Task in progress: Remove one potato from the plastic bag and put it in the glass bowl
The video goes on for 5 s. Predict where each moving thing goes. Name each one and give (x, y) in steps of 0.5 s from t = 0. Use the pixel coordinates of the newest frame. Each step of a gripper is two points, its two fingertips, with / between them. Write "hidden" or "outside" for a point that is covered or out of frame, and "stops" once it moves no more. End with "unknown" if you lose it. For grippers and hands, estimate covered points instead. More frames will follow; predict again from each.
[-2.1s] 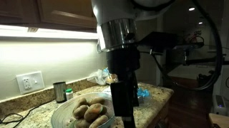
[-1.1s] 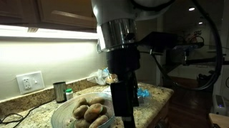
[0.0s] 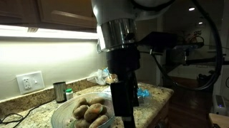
black robot gripper: (130, 127)/(132, 120) (130, 127)/(132, 120) (130, 127)/(132, 120) (130, 127)/(132, 120) (130, 127)/(132, 120) (130, 127)/(132, 120) (130, 127)/(132, 120) (130, 127)/(132, 120) (129, 125)/(132, 114) (126, 110)/(133, 95) (127, 96)/(137, 85)

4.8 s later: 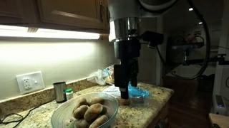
black robot gripper: (125, 98)/(134, 86) (130, 92)/(141, 82) (134, 90)/(146, 80) (135, 91)/(147, 82) (138, 89)/(151, 80) (138, 87)/(152, 78) (137, 82)/(152, 75) (143, 77)/(156, 73) (148, 75)/(160, 72) (148, 76)/(160, 71) (148, 75)/(158, 70)

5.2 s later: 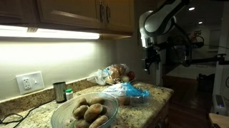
black robot gripper: (148, 74)/(158, 69) (151, 75)/(160, 70) (149, 78)/(158, 73) (148, 81)/(156, 75) (147, 82)/(154, 77) (145, 84)/(151, 78) (140, 87)/(145, 81) (139, 89)/(143, 82) (139, 89)/(143, 83) stops

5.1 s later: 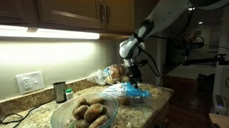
black robot gripper: (137, 89)/(141, 83) (136, 89)/(140, 84) (131, 91)/(137, 86) (132, 91)/(138, 87) (131, 91)/(138, 86) (131, 92)/(138, 87) (132, 93)/(139, 88) (135, 92)/(139, 90) (135, 92)/(139, 90) (134, 90)/(138, 87) (131, 89)/(135, 86)

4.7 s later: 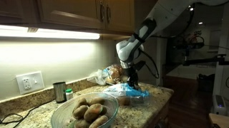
brown potato: (135, 87) (132, 87) (130, 82) (128, 79) (127, 77) (125, 76) (124, 76) (121, 78) (113, 81) (105, 85) (99, 89)
black robot gripper: (133, 89)/(137, 87) (129, 88)/(134, 86) (128, 83)/(132, 81) (127, 80)/(131, 78) (126, 79)/(130, 76) (124, 77)/(128, 75) (123, 78)/(126, 75) (120, 79)/(123, 76) (112, 83)/(115, 80) (105, 86)/(107, 83) (99, 90)/(101, 87)

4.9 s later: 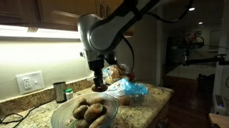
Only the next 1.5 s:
brown potato: (99, 88) (97, 92) (94, 96) (92, 100)
black robot gripper: (99, 89)/(101, 86) (97, 93)/(99, 89) (95, 96)/(97, 92) (93, 100)/(96, 96)

